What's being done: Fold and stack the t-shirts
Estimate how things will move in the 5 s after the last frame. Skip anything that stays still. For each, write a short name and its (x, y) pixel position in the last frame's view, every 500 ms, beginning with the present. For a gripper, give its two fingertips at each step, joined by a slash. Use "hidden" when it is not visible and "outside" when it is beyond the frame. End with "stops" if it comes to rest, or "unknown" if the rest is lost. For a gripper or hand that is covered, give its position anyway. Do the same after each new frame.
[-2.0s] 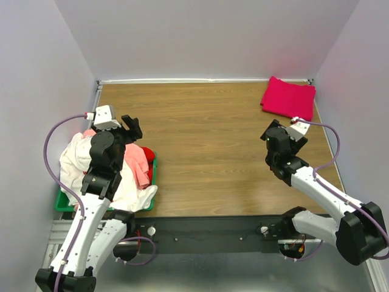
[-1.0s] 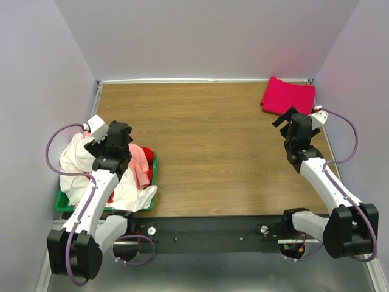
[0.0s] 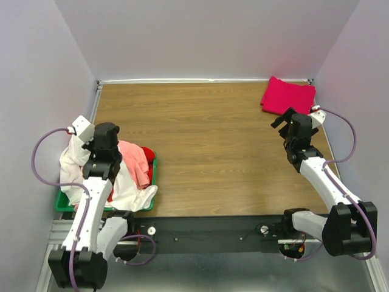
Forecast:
white t-shirt with red Coca-Cola print: (102, 174) (122, 145) (188, 93) (246, 121) (243, 141) (242, 147) (242, 147) (242, 147) (242, 147) (242, 145) (240, 142)
robot's left gripper: (101, 140)/(101, 140) (102, 76)/(102, 76) (207, 17)/(207, 17) (180, 97)/(194, 96) (177, 123)/(190, 123) (190, 117)/(201, 118) (187, 119)/(197, 120) (191, 123)/(200, 124) (191, 123)/(201, 124) (196, 124)/(196, 124) (188, 118)/(188, 118)
robot's right gripper: (278, 119)/(294, 131) (276, 119)/(291, 131) (277, 117)/(293, 128) (275, 122)/(291, 132) (252, 147)/(268, 155) (225, 174)/(242, 178) (227, 204)/(244, 205) (231, 211)/(244, 212) (238, 211)/(243, 212) (240, 206)/(240, 206) (253, 166)/(253, 166)

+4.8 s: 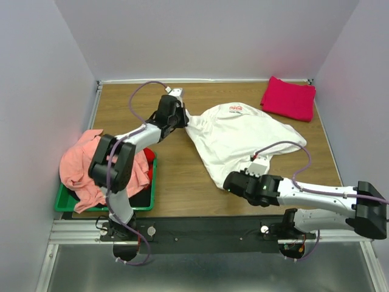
robot's left gripper: (188, 120)/(188, 120) (183, 141)/(197, 143) (174, 137)/(188, 138) (202, 142)/(215, 144) (212, 140)/(224, 143) (175, 153)/(186, 154) (169, 154)/(179, 155) (170, 152)/(180, 153) (174, 152)/(178, 152) (175, 153)/(177, 153) (179, 154)/(179, 154)
robot's right gripper: (241, 185)/(241, 185) (268, 157)/(268, 157) (276, 154)/(276, 154) (288, 145)/(288, 145) (297, 141)/(297, 141) (294, 142)/(294, 142) (295, 143)/(295, 143) stops

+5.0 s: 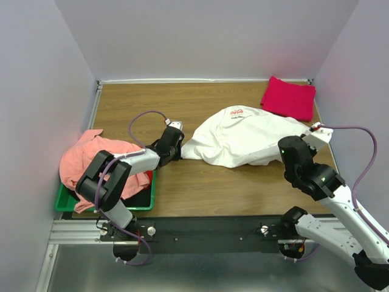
white t-shirt with red Coca-Cola print: (244, 137) (234, 125) (216, 110) (206, 107) (211, 127) (220, 85) (219, 91) (214, 141) (230, 149) (241, 155) (242, 155)
robot's left gripper: (179, 154)/(179, 154) (171, 111)/(171, 111) (141, 42)/(141, 42) (89, 23)/(89, 23) (150, 23)/(150, 23) (142, 10)/(142, 10) (67, 13)/(67, 13) outside (187, 54)/(198, 55) (194, 83)/(207, 85) (215, 141)/(225, 145)
robot's right gripper: (296, 145)/(296, 145) (285, 136)/(285, 136) (291, 78)/(291, 78) (334, 63)/(334, 63) (296, 63)/(296, 63) (313, 54)/(313, 54) outside (361, 51)/(361, 51) (303, 91)/(304, 92) (279, 98)/(298, 105) (250, 127)/(267, 133)

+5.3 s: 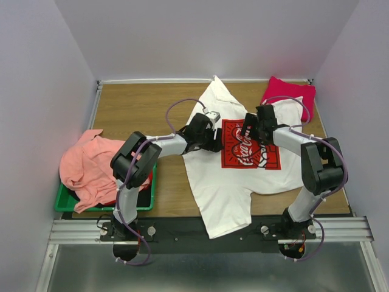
white t-shirt with red Coca-Cola print: (242, 155) (234, 148) (226, 144) (226, 144) (227, 141) (230, 134) (232, 130) stops
robot's left gripper: (211, 144)/(222, 147) (197, 135)/(208, 137) (188, 124)/(199, 125) (191, 132)/(203, 135) (187, 141)/(199, 143) (192, 127)/(204, 129) (188, 114)/(200, 116) (168, 152)/(178, 152) (172, 172)/(179, 172) (172, 180)/(178, 180) (174, 179)/(178, 178)
robot's right gripper: (242, 134)/(258, 139) (228, 132)/(245, 136) (220, 123)/(235, 128) (231, 126)/(249, 131) (241, 145)/(259, 150) (247, 133)/(264, 140) (244, 128)/(261, 134) (248, 121)/(265, 128) (251, 124)/(268, 131) stops

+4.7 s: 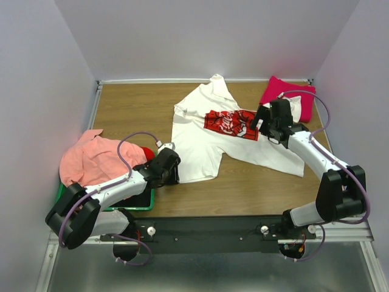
white t-shirt with red Coca-Cola print: (232, 130) (232, 130) (232, 130) (233, 128) (235, 125) stops
robot's left gripper: (172, 179)/(179, 179) (175, 178)/(178, 178) (179, 175)/(179, 175) (169, 140)/(169, 140) (160, 122)/(160, 122) (154, 103)/(154, 103) (157, 102)/(157, 102) stops
robot's right gripper: (252, 126)/(270, 133) (253, 126)/(271, 133) (254, 128)/(272, 135) (253, 144)/(270, 151) (249, 142)/(266, 148) (248, 137)/(265, 143) (260, 167)/(277, 174) (267, 175)/(278, 182) (273, 175)/(281, 180) (273, 177)/(273, 177) (272, 173)/(272, 173)

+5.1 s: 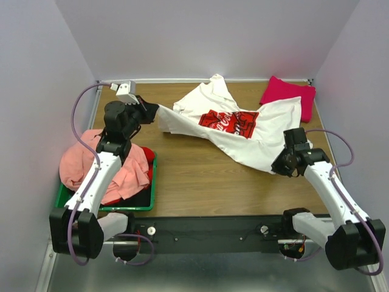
white t-shirt with red Coca-Cola print: (233, 123) (232, 133) (228, 138) (229, 137) (229, 134) (230, 132) stops
robot's left gripper: (158, 105)/(158, 105) (149, 122)/(149, 122) (150, 134)/(150, 134) (162, 114)/(162, 114) (169, 104)/(169, 104) (173, 98)/(173, 98) (174, 98)/(174, 98) (170, 93)/(182, 92) (177, 128)/(191, 127) (177, 132)/(190, 130) (176, 131)/(189, 129)
robot's right gripper: (273, 170)/(273, 170) (282, 179)/(282, 179) (285, 184)/(285, 184) (278, 171)/(278, 171) (288, 162)/(288, 162) (294, 159)/(294, 159) (295, 154)/(295, 154) (288, 144)/(302, 152) (272, 153)/(286, 164) (269, 162)/(284, 175) (275, 159)/(291, 172)

